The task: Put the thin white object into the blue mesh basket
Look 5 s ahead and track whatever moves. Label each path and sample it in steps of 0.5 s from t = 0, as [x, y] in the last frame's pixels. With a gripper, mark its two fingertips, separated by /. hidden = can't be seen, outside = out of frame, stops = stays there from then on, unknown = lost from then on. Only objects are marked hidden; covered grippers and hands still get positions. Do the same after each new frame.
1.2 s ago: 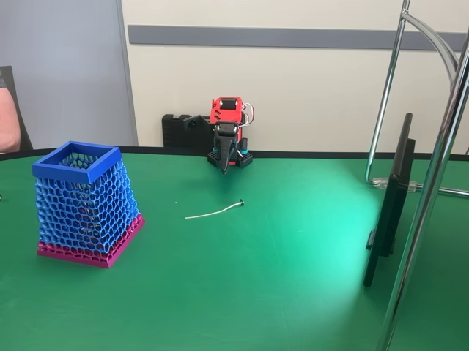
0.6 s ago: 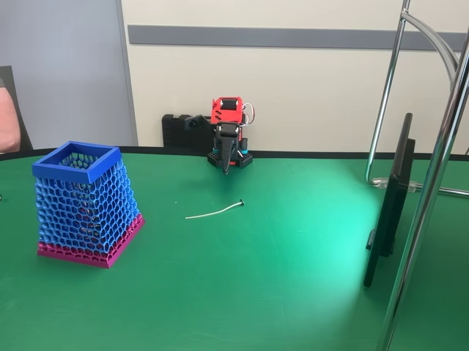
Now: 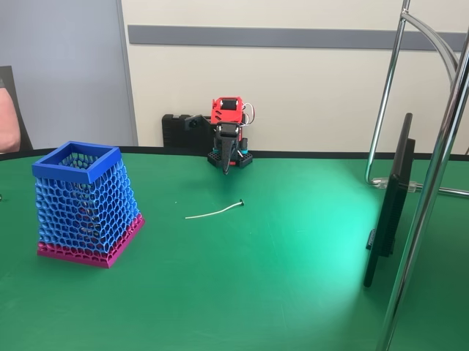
thin white wick with metal tab: [215, 212] [215, 212] [215, 212] [215, 212] [215, 212] [215, 212] [215, 212] [215, 212] [213, 211] [205, 192] [170, 152]
gripper: [225, 176]/[225, 176] [225, 179]/[225, 179] [226, 176]/[226, 176] [214, 180]/[214, 180] [222, 192]/[225, 193] [230, 194]/[234, 198] [231, 199]/[235, 204] [235, 202]/[239, 207] [236, 204]/[237, 205] [233, 199]/[233, 199] [204, 155]/[204, 155]

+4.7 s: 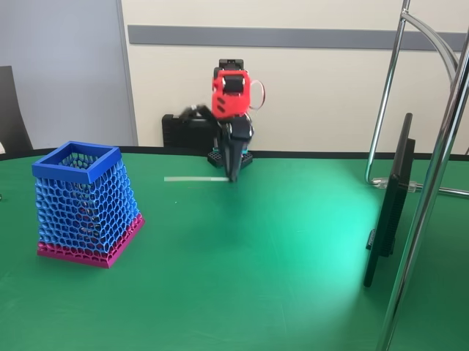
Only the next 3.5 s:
thin white wick with metal tab: [199, 179] [150, 133] [107, 149] hidden hidden hidden hidden hidden
gripper: [232, 186]/[232, 186] [179, 139]/[179, 139] [126, 138]/[125, 138] [82, 135]/[75, 128] [71, 120]/[59, 107] [126, 128]/[123, 123] [169, 147]/[168, 145] [200, 166]/[200, 165]

